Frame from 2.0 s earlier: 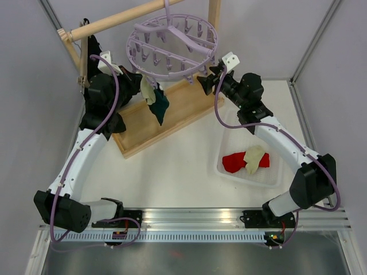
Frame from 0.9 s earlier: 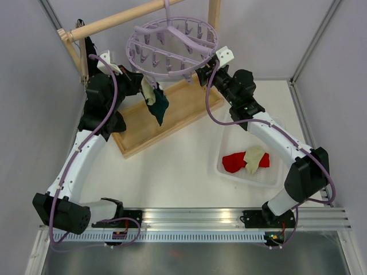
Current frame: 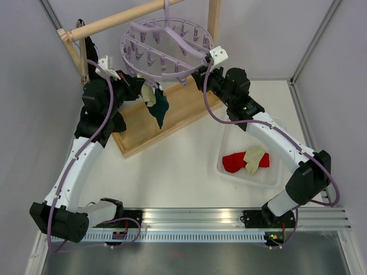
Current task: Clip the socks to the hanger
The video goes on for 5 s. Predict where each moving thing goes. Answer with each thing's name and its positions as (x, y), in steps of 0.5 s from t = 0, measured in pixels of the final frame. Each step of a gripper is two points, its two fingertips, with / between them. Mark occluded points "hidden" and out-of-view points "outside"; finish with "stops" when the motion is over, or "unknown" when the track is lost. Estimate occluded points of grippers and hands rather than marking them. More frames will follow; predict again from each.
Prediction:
purple round clip hanger: (167, 49) (174, 47) (174, 47) (171, 46) (171, 44) (168, 44) (167, 43) (169, 42) stops
pale yellow sock: (148, 93) (146, 106) (155, 114) (164, 109) (166, 99) (166, 95) (165, 95) (166, 105) (174, 109) (173, 101) (168, 92)
dark teal patterned socks: (158, 105) (143, 95) (144, 97) (142, 93) (144, 94) (142, 93) (145, 96) (141, 94) (142, 94) (143, 91) (145, 90)
black garment on a hanger: (101, 86) (100, 89) (100, 90) (99, 91) (99, 92) (99, 92) (99, 92) (99, 92) (100, 94) (101, 97) (102, 97)
robot's left gripper: (143, 79)/(143, 79) (144, 94)/(144, 94) (154, 103)/(154, 103) (169, 99)/(169, 99) (166, 80)/(166, 80) (166, 79)/(166, 79) (165, 78)/(165, 78) (166, 94)/(166, 94) (174, 101)/(174, 101) (175, 94)/(175, 94) (170, 79)/(170, 79)
robot's right gripper: (192, 73)/(197, 70) (191, 75)/(196, 72) (189, 75)/(193, 73) (184, 78)/(189, 76) (184, 77)/(190, 75) (182, 77)/(190, 74) (184, 76)/(190, 73) (183, 77)/(188, 76) (181, 77)/(186, 77) (183, 77)/(188, 77) (185, 77)/(190, 76)

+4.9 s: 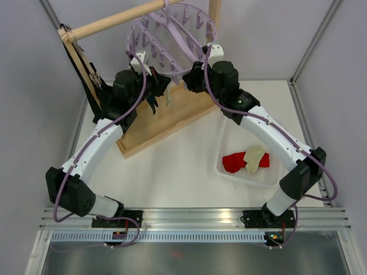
robot's right gripper: (185, 77)/(189, 76) (186, 76)/(191, 75) (185, 74)/(193, 72) (185, 72)/(195, 69) (191, 81)/(204, 76) (194, 80)/(208, 75) (190, 78)/(203, 72) (187, 75)/(201, 70) (185, 78)/(198, 72) (185, 72)/(199, 67) (188, 70)/(197, 67)

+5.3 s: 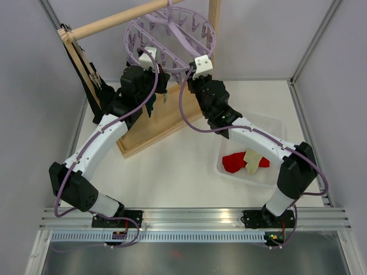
pale yellow sock: (165, 88) (165, 89) (165, 98) (167, 111) (176, 116) (178, 109) (181, 105) (183, 105) (182, 104) stops
robot's left gripper: (169, 75)/(169, 75) (169, 75)/(169, 75) (168, 86)/(168, 86) (170, 103)/(170, 103) (179, 107)/(179, 107) (181, 103)/(181, 103) (185, 103)/(185, 103) (188, 103)/(188, 103) (186, 100)/(186, 100) (186, 98)/(186, 98) (187, 96)/(187, 96)
robot's right gripper: (189, 70)/(196, 68) (189, 71)/(196, 69) (183, 75)/(188, 73) (179, 76)/(184, 75) (179, 76)/(184, 75) (180, 75)/(185, 75) (183, 74)/(188, 74) stops

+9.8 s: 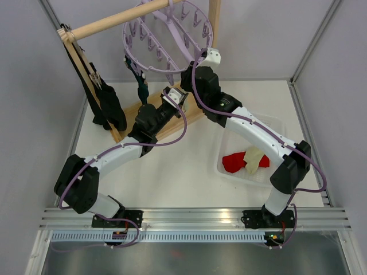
purple round clip hanger: (167, 37) (167, 37) (168, 37) (168, 37) (170, 39) (175, 47) (173, 43) stops
pale yellow sock: (185, 100) (187, 100) (187, 99) (186, 98) (184, 96) (204, 100) (198, 82) (203, 86) stops
pale yellow sock: (253, 159) (253, 159) (253, 159) (253, 159) (253, 159) (253, 159) (253, 159) (253, 159) (253, 159) (253, 151) (252, 141)
dark teal patterned socks: (142, 87) (142, 87) (142, 87) (143, 88) (143, 89) (154, 101) (153, 94) (158, 99) stops
robot's left gripper: (188, 93)/(188, 93) (189, 90)/(189, 90) (189, 90)/(189, 90) (189, 91)/(189, 91) (186, 93)/(189, 95) (172, 92)/(180, 96) (165, 103)/(173, 106) (163, 117)/(170, 119) (163, 119)/(170, 122) (164, 120)/(171, 123) (172, 123)/(178, 126)
robot's right gripper: (184, 73)/(188, 74) (184, 73)/(189, 74) (185, 73)/(189, 74) (181, 74)/(191, 76) (179, 76)/(193, 78) (189, 78)/(205, 80) (221, 102)/(237, 105) (251, 127)/(264, 133) (256, 141)/(265, 147) (258, 145)/(258, 145) (259, 134)/(259, 134)

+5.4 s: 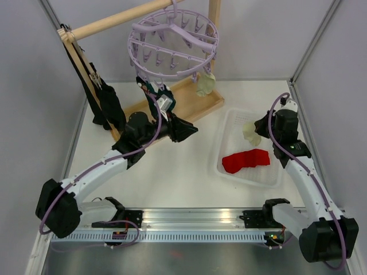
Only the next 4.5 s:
pale yellow sock: (205, 84) (205, 84) (205, 84) (205, 84) (205, 84) (205, 84) (197, 83) (187, 82) (179, 99) (162, 88)
pale yellow sock: (252, 133) (246, 130) (243, 127) (241, 126) (236, 128) (221, 132) (197, 134) (178, 137) (168, 138) (166, 124)
dark teal patterned socks: (159, 99) (159, 99) (159, 99) (159, 99) (159, 99) (159, 99) (157, 98) (155, 97) (136, 86) (144, 73)
robot's left gripper: (193, 125)/(197, 128) (220, 115)/(223, 119) (232, 114)/(235, 116) (236, 115)/(239, 117) (238, 116)/(238, 117) (222, 123)/(222, 123) (192, 123)/(192, 123) (176, 126)/(176, 126) (168, 126)/(168, 126) (167, 115)/(167, 115)
robot's right gripper: (256, 123)/(256, 123) (250, 117)/(250, 117) (247, 113)/(247, 113) (245, 114)/(245, 114) (242, 115)/(242, 115) (237, 107)/(245, 107) (221, 73)/(231, 72) (203, 66)/(213, 62) (177, 80)/(187, 74) (163, 85)/(174, 78)

